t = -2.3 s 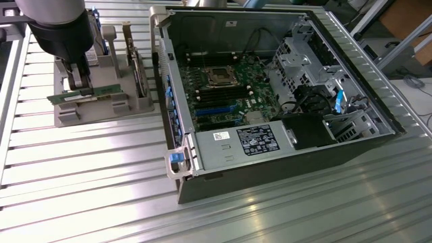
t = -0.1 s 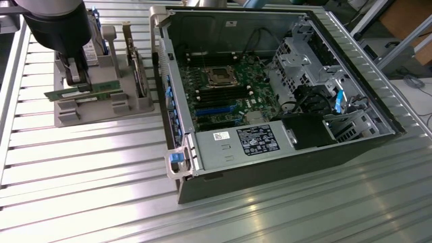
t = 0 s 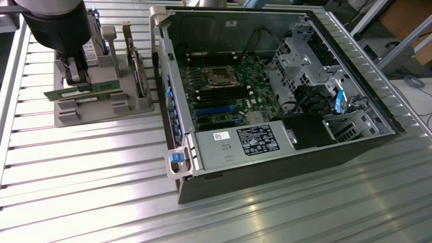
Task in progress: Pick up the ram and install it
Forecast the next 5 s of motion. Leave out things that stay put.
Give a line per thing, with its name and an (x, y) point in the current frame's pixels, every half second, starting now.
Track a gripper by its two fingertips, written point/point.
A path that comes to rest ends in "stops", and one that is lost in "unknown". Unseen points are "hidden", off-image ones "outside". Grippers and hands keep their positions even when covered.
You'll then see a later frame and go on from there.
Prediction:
green RAM stick: (82, 90) (82, 89) (81, 89) (81, 88) (81, 87) (80, 86) (80, 85) stops
black robot gripper: (84, 89)/(84, 87) (84, 88)/(83, 86) (83, 87)/(83, 85) (83, 86)/(82, 84) (83, 85)/(82, 83) (82, 84)/(81, 82) (82, 84)/(81, 82) (81, 83)/(81, 81) stops

